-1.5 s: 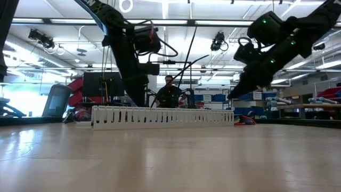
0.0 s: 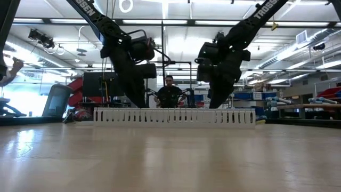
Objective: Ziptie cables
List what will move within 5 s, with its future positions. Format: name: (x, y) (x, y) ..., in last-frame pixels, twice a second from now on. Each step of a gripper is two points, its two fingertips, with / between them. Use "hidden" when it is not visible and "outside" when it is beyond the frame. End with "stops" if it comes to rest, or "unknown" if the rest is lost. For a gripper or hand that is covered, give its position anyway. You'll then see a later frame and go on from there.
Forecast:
white slotted cable duct: (175, 118) (173, 118) (172, 118) (170, 118) (170, 118) (170, 118) (170, 118) (169, 118) (169, 118) (168, 118) (159, 118)
black zip tie: (164, 67) (162, 63) (160, 60) (158, 58) (158, 58) (158, 58) (159, 58) (160, 58) (160, 58) (161, 58) (156, 57)
black zip tie: (147, 77) (141, 78) (135, 79) (130, 80) (128, 80) (125, 80) (124, 79) (123, 77) (123, 77) (121, 77) (113, 74)
multicolored cable bundle: (180, 121) (179, 121) (177, 121) (176, 122) (176, 122) (176, 122) (175, 122) (175, 122) (175, 122) (174, 122) (166, 122)
robot's left gripper: (146, 112)/(146, 112) (137, 116)/(137, 116) (137, 121)/(137, 121) (150, 110)/(150, 110) (149, 113)/(150, 113) (146, 125)/(148, 127) (148, 125)/(148, 125) (146, 117)/(146, 117) (142, 117)/(142, 117) (139, 118)/(139, 118) (141, 111)/(141, 111)
robot's right gripper: (209, 111)/(209, 111) (210, 112)/(210, 112) (217, 104)/(217, 104) (212, 108)/(212, 108) (204, 103)/(204, 103) (204, 102)/(204, 102) (203, 105)/(203, 105) (212, 110)/(212, 110) (226, 107)/(226, 107) (218, 108)/(218, 108) (214, 119)/(212, 117)

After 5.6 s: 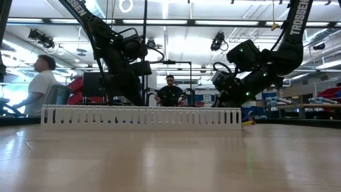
white slotted cable duct: (141, 118) (140, 118) (140, 118) (140, 118) (140, 118) (140, 118) (140, 118) (139, 118) (144, 118) (150, 118) (158, 119)
long white duct cover: hidden hidden hidden hidden (151, 104) (144, 97) (137, 88) (133, 82) (145, 90) (152, 100) (157, 105)
black zip tie: (143, 55) (143, 55) (143, 55) (143, 55) (143, 55) (143, 55) (143, 55) (145, 63) (141, 57) (136, 58) (129, 58)
black zip tie: (100, 67) (99, 67) (99, 67) (99, 67) (99, 67) (99, 67) (99, 67) (97, 79) (89, 74) (87, 69) (97, 68)
multicolored cable bundle: (148, 121) (147, 121) (147, 121) (147, 121) (147, 121) (147, 121) (147, 121) (146, 121) (150, 122) (156, 122) (163, 122)
robot's left gripper: (144, 110)/(144, 110) (147, 109)/(147, 109) (145, 99)/(145, 100) (139, 100)/(140, 102) (121, 100)/(123, 102) (112, 96)/(114, 98) (109, 77)/(110, 79) (101, 81)/(102, 82) (101, 79)/(102, 80) (105, 76)/(106, 78) (110, 81)/(110, 83)
robot's right gripper: (203, 119)/(203, 118) (203, 118)/(203, 118) (208, 115)/(208, 115) (211, 111)/(211, 111) (214, 95)/(214, 95) (215, 82)/(215, 82) (219, 74)/(219, 74) (230, 66)/(230, 66) (227, 73)/(227, 73) (227, 87)/(227, 87) (226, 88)/(226, 89)

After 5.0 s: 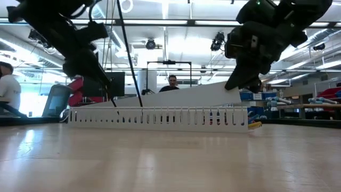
long white duct cover: (157, 105) (158, 109) (159, 114) (159, 114) (159, 114) (159, 114) (159, 114) (159, 114) (159, 114) (151, 110) (150, 102)
black zip tie: (97, 68) (98, 69) (99, 69) (92, 68) stops
robot's left gripper: (110, 81)/(110, 83) (121, 90)/(121, 92) (124, 93)/(124, 96) (136, 87)/(136, 88) (146, 76)/(147, 75) (169, 77)/(171, 76) (171, 76)/(173, 75) (171, 76)/(173, 75) (171, 76)/(173, 75) (176, 63)/(178, 62) (165, 57)/(167, 57)
robot's right gripper: (226, 88)/(226, 89) (226, 79)/(226, 87) (235, 94)/(235, 99) (256, 92)/(254, 94) (294, 105)/(294, 105) (278, 100)/(278, 100) (261, 105)/(257, 103) (249, 116)/(246, 113) (235, 118)/(232, 115) (227, 112)/(227, 112) (220, 84)/(220, 84)

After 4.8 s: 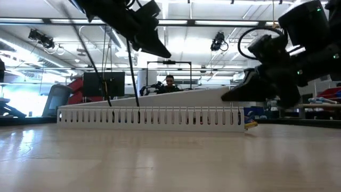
white slotted cable duct: (151, 119) (159, 118) (168, 118) (177, 118) (184, 118) stops
long white duct cover: (147, 108) (157, 95) (175, 91) (188, 91) (198, 101) (202, 105) (207, 108) (211, 110) (227, 119) (240, 126) (241, 126)
black zip tie: (130, 59) (128, 62) (132, 67) (135, 76) (142, 89) (150, 93) (158, 97) (160, 100) (159, 100) (159, 97) (159, 96)
black zip tie: (92, 62) (92, 71) (101, 76) (112, 79) (125, 87) hidden hidden hidden hidden hidden hidden
multicolored cable bundle: (157, 122) (164, 122) (173, 122) (182, 122) (188, 122) (184, 122) (180, 123) stops
robot's left gripper: (169, 56)/(171, 56) (163, 61)/(164, 60) (163, 60)/(164, 60) (158, 66)/(159, 66) (147, 82)/(147, 83) (148, 91)/(148, 93) (154, 101)/(153, 103) (163, 98)/(162, 100) (168, 108)/(167, 110) (167, 108)/(166, 110) (166, 92)/(166, 94)
robot's right gripper: (222, 98)/(222, 98) (221, 71)/(221, 71) (234, 58)/(234, 58) (243, 67)/(243, 67) (254, 98)/(254, 98) (258, 119)/(258, 119) (260, 125)/(260, 125) (259, 125)/(259, 125) (266, 133)/(267, 133) (274, 136)/(275, 136) (303, 107)/(303, 107)

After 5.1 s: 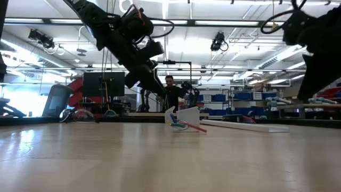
white slotted cable duct: (183, 119) (183, 119) (183, 119) (180, 118) (175, 118) stops
long white duct cover: (241, 126) (241, 126) (241, 126) (241, 126) (249, 126) (250, 126) (250, 126) (249, 124) (246, 118) (242, 113) (226, 119)
black zip tie: (159, 96) (157, 99) (157, 100) hidden (149, 98) (147, 98) (146, 98) stops
robot's left gripper: (165, 93)/(164, 95) (156, 107)/(154, 108) (160, 114)/(157, 115) (172, 122)/(170, 123) (173, 103)/(172, 103) (151, 87)/(151, 88) (149, 88)/(149, 88) (149, 88)/(149, 88) (149, 88)/(149, 88) (149, 88)/(149, 89) (143, 88)/(143, 89)
robot's right gripper: (300, 98)/(300, 98) (233, 100)/(233, 100) (194, 110)/(194, 110) (170, 116)/(170, 116) (198, 95)/(198, 95) (263, 95)/(263, 95) (259, 107)/(260, 107) (250, 122)/(254, 120) (251, 131)/(252, 131) (247, 105)/(247, 105) (222, 80)/(222, 80)

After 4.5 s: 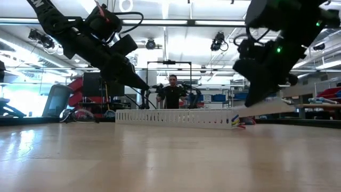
long white duct cover: (242, 113) (226, 119) (210, 124) (210, 124) (210, 124) (210, 124) (210, 124) (206, 120) (204, 107) (205, 103) (219, 112)
black zip tie: (146, 98) (145, 99) (144, 100) (144, 100) (150, 99) (155, 98) (153, 98) (147, 96) (143, 93) (140, 90) (141, 89)
robot's left gripper: (149, 88)/(149, 89) (143, 88)/(143, 89) (132, 92)/(132, 93) (132, 92)/(132, 93) (140, 85)/(141, 86) (150, 84)/(151, 84) (146, 87)/(147, 87) (145, 84)/(146, 85) (136, 65)/(137, 66) (135, 66)/(136, 67) (141, 80)/(142, 80)
robot's right gripper: (247, 105)/(247, 105) (222, 80)/(222, 80) (215, 76)/(215, 76) (217, 99)/(217, 99) (211, 96)/(212, 96) (203, 109)/(203, 109) (204, 124)/(205, 123) (206, 126)/(206, 126) (203, 103)/(203, 103) (193, 81)/(193, 81) (206, 89)/(206, 89)

